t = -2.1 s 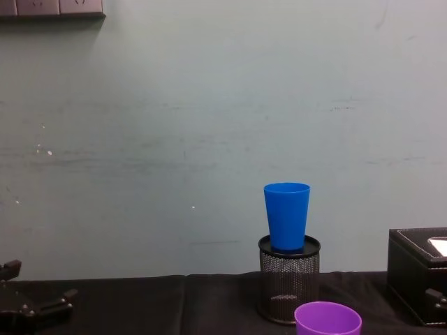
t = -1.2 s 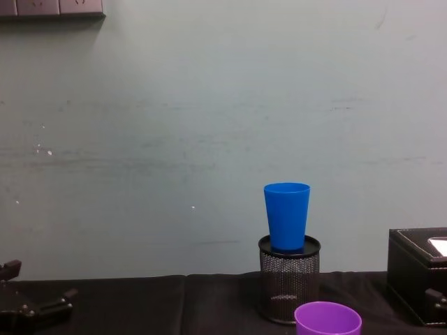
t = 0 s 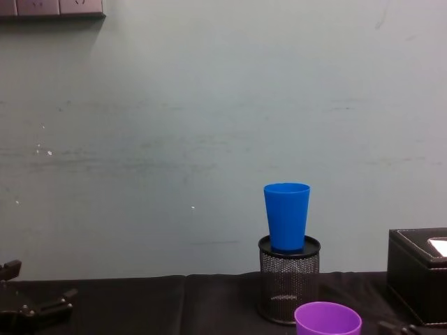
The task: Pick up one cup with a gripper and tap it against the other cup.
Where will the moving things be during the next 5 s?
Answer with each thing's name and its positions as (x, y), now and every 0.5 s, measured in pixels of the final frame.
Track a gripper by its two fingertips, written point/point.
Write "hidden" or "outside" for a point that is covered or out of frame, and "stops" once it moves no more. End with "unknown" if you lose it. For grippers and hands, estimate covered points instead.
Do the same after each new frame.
purple plastic cup: (328, 334) (328, 334) (328, 334) (328, 331) (328, 307) (333, 267) (331, 263) stops
right gripper: (325, 334)/(381, 327) (295, 334)/(351, 323) (297, 334)/(344, 327) (298, 331)/(338, 323) (296, 304)/(337, 289) (299, 258)/(341, 249) (297, 255)/(339, 246) stops

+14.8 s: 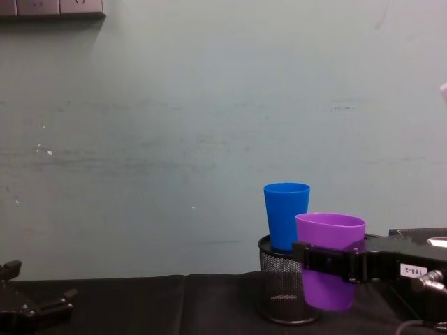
purple plastic cup: (330, 260) (330, 260) (330, 260) (331, 260) (339, 257) (343, 252) (330, 239) (315, 237) (310, 237) (309, 235) (308, 233)
right gripper: (296, 252)/(338, 243) (296, 252)/(338, 243) (296, 252)/(338, 243) (298, 251)/(339, 243) (306, 249)/(346, 241) (311, 244)/(349, 236) (300, 231)/(335, 226) (287, 230)/(320, 224) (282, 230)/(314, 224) (281, 228)/(313, 222) (281, 226)/(312, 221)

